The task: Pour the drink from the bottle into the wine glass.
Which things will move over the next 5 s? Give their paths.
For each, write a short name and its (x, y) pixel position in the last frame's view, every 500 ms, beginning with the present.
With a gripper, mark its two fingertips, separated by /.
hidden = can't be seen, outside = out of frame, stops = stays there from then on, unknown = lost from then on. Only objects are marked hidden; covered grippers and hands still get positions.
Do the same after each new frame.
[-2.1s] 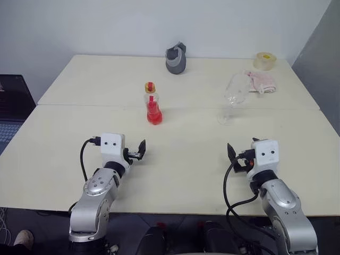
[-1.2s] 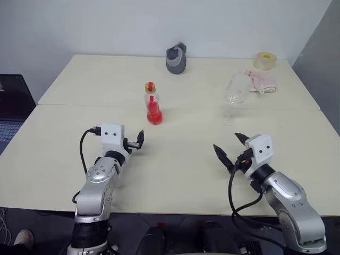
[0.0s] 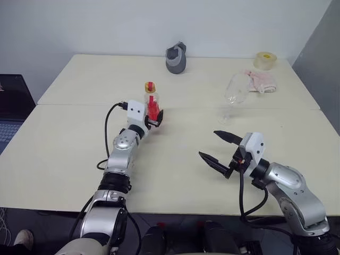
plastic bottle of red drink: (152, 106) (153, 106) (154, 105) (161, 104) (178, 110) (181, 110) (185, 109) (177, 126) (165, 134) (158, 120) (168, 113)
yellow bottle cap with red tape: (150, 87) (150, 87) (151, 87) (158, 85) (178, 90) (181, 89) (185, 88) (177, 103) (163, 111) (155, 99) (167, 92)
left gripper: (141, 105)/(163, 109) (144, 101)/(163, 104) (147, 98)/(162, 100) (155, 96)/(170, 100) (176, 102)/(190, 109) (180, 101)/(193, 109) (184, 101)/(197, 108) (181, 116)/(191, 125) (168, 124)/(179, 133) (157, 111)/(170, 118) (167, 104)/(179, 111)
right gripper: (199, 151)/(214, 131) (198, 152)/(214, 132) (198, 147)/(214, 128) (191, 121)/(209, 106) (172, 89)/(191, 76) (173, 88)/(187, 79) (175, 87)/(183, 81) (167, 107)/(169, 96) (168, 122)/(171, 103) (167, 105)/(181, 85) (161, 87)/(180, 74)

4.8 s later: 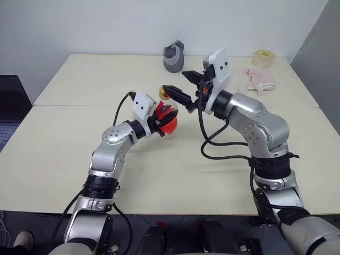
plastic bottle of red drink: (166, 113) (170, 113) (172, 113) (172, 115) (174, 113) (176, 111) (176, 112) (175, 114) (168, 118) (173, 117) (175, 120)
yellow bottle cap with red tape: (165, 92) (169, 92) (172, 91) (173, 94) (174, 91) (175, 89) (175, 89) (175, 92) (166, 94) (171, 92) (174, 95)
left gripper: (165, 104)/(178, 110) (169, 104)/(182, 111) (171, 104)/(184, 111) (172, 106)/(184, 114) (174, 104)/(186, 111) (177, 101)/(188, 109) (177, 102)/(188, 110) (177, 105)/(188, 113) (171, 110)/(182, 118) (177, 109)/(187, 117) (179, 112)/(189, 121)
right gripper: (162, 86)/(181, 72) (159, 89)/(177, 76) (160, 89)/(171, 80) (161, 92)/(168, 83) (164, 90)/(175, 78) (167, 87)/(182, 73) (167, 86)/(185, 70) (166, 89)/(184, 71) (183, 110)/(193, 89) (164, 104)/(174, 81) (164, 103)/(174, 81)

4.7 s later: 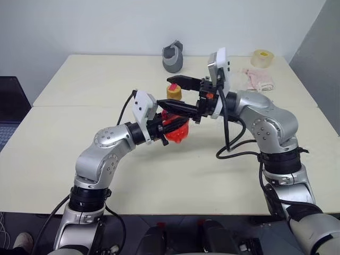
plastic bottle of red drink: (175, 116) (175, 122) (174, 126) (173, 125) (175, 125) (174, 124) (175, 124) (176, 124) (176, 124) (178, 126) (181, 131)
yellow bottle cap with red tape: (174, 92) (173, 98) (173, 102) (171, 100) (173, 100) (173, 99) (173, 99) (173, 99) (174, 99) (176, 102) (180, 106)
left gripper: (178, 109)/(189, 118) (179, 114)/(189, 123) (179, 117)/(188, 126) (177, 116)/(187, 125) (179, 117)/(189, 125) (178, 115)/(189, 124) (179, 115)/(189, 124) (180, 115)/(190, 124) (180, 116)/(190, 124) (182, 118)/(192, 126) (186, 123)/(196, 132)
right gripper: (157, 102)/(166, 80) (169, 103)/(179, 81) (178, 105)/(188, 83) (171, 105)/(181, 82) (160, 98)/(172, 76) (172, 101)/(183, 78) (180, 107)/(190, 84) (161, 98)/(172, 77) (162, 99)/(169, 84) (166, 100)/(169, 90) (172, 107)/(172, 96)

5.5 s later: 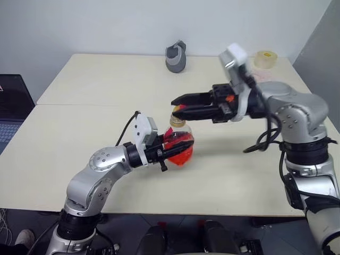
plastic bottle of red drink: (178, 140) (172, 135) (166, 132) (170, 127) (161, 121) (138, 107) (120, 101) (118, 108) (118, 110) stops
yellow bottle cap with red tape: (180, 112) (192, 112) (226, 139) (239, 147) (240, 149) (240, 149) hidden hidden hidden hidden hidden
left gripper: (185, 132)/(194, 142) (177, 128)/(186, 136) (169, 125)/(180, 131) (171, 119)/(183, 125) (161, 114)/(173, 119) (132, 101)/(147, 103) (111, 95)/(128, 96) (110, 102)/(130, 103) (107, 116)/(131, 118) (116, 127)/(138, 132) (131, 123)/(150, 132)
right gripper: (172, 114)/(171, 103) (184, 111)/(184, 102) (217, 137)/(223, 132) (232, 140)/(245, 139) (221, 144)/(242, 136) (197, 139)/(212, 123) (176, 130)/(190, 111) (175, 131)/(188, 111) (176, 135)/(190, 114) (183, 134)/(198, 117) (196, 125)/(214, 114)

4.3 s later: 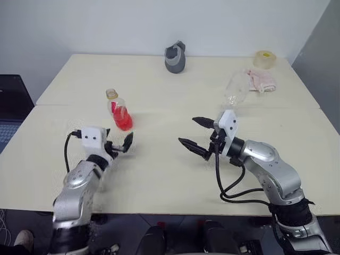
plastic bottle of red drink: (118, 110) (117, 110) (116, 110) (115, 110) (114, 111) (112, 112) (114, 111) (116, 110) stops
clear wine glass: (233, 98) (232, 98) (231, 98) (231, 97) (211, 98) (191, 100) (177, 110) (173, 115) (175, 115) stops
left gripper: (109, 129)/(133, 132) (125, 125)/(145, 132) (140, 121)/(158, 133) (152, 118)/(168, 133) (148, 130)/(165, 145) (144, 142)/(161, 157) (130, 148)/(150, 162) (122, 147)/(143, 158) (114, 139)/(137, 147) (107, 127)/(131, 132) (106, 111)/(130, 117)
right gripper: (178, 138)/(192, 118) (191, 129)/(207, 115) (204, 120)/(223, 112) (214, 111)/(234, 108) (198, 111)/(211, 109) (182, 112)/(187, 109) (172, 122)/(175, 119) (172, 132)/(177, 125) (181, 144)/(191, 129) (188, 146)/(201, 125) (187, 136)/(199, 114)

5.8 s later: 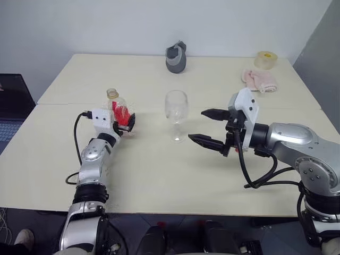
plastic bottle of red drink: (118, 110) (120, 110) (134, 91) (144, 74) (145, 75) (151, 75) (154, 70) (152, 67) (151, 67) (150, 65) (150, 62)
left gripper: (110, 109)/(134, 113) (114, 105)/(130, 107) (129, 86)/(143, 90) (140, 69)/(151, 78) (145, 67)/(148, 80) (157, 68)/(152, 81) (161, 63)/(151, 75) (159, 60)/(149, 72) (158, 59)/(147, 71) (157, 57)/(146, 70) (157, 54)/(146, 66)
right gripper: (188, 135)/(201, 113) (189, 133)/(202, 110) (187, 121)/(201, 100) (186, 108)/(201, 89) (185, 103)/(201, 84) (182, 104)/(197, 84) (181, 104)/(196, 84) (180, 105)/(195, 85) stops

